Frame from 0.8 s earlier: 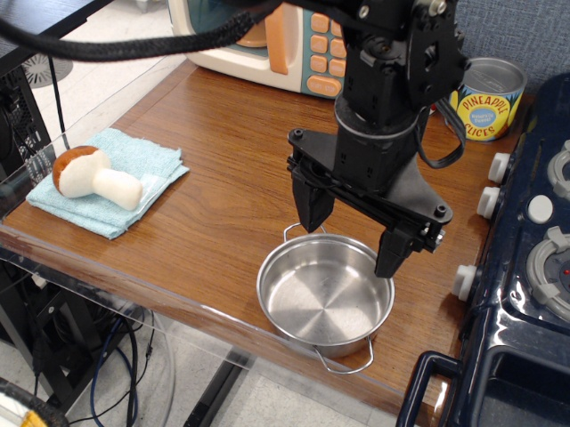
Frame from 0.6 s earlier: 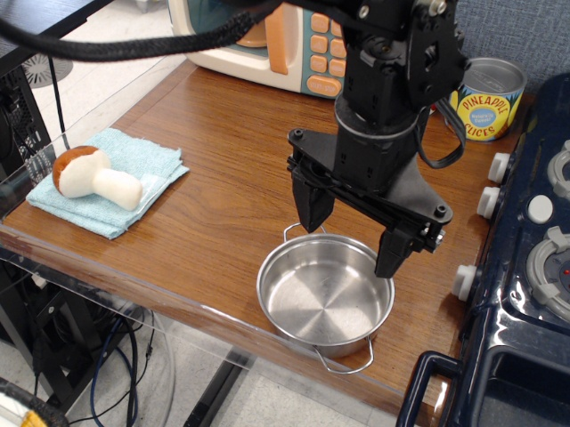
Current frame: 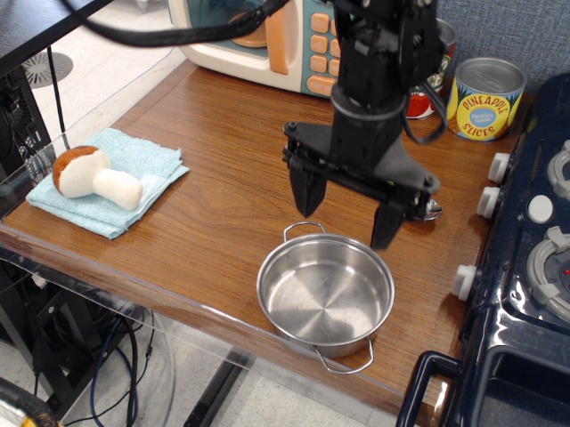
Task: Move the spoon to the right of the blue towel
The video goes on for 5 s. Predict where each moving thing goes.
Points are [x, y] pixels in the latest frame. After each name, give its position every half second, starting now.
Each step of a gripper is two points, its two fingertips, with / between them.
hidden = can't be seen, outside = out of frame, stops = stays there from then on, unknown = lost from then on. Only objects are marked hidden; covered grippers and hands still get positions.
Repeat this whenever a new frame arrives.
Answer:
spoon with green handle: [390, 173] [390, 173] [390, 173] [390, 173] [389, 174] [384, 178] [354, 145] [309, 119] [242, 156] [213, 179] [208, 199]
black robot gripper: [306, 216]/[379, 249] [320, 180]/[393, 192] [329, 163]/[394, 165] [342, 166]/[396, 164] [356, 164]/[394, 162] [357, 167]/[389, 165] [331, 138]/[365, 136] [295, 112]/[330, 113] [244, 137]/[276, 147] [222, 160]/[250, 171] [218, 181]/[245, 191]

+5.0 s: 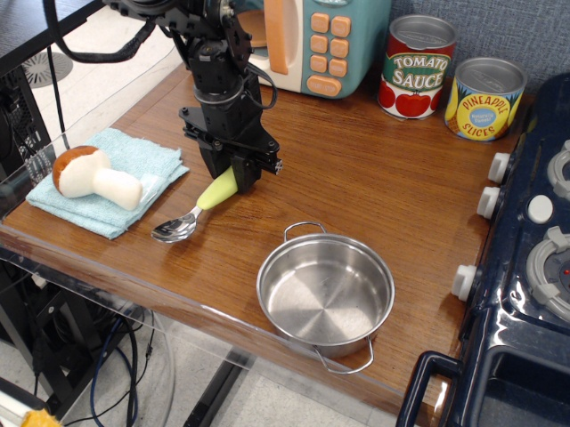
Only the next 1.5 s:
black robot gripper: [218, 181]/[245, 191] [201, 185]/[244, 202] [200, 162]/[251, 180] [194, 134]/[248, 154]

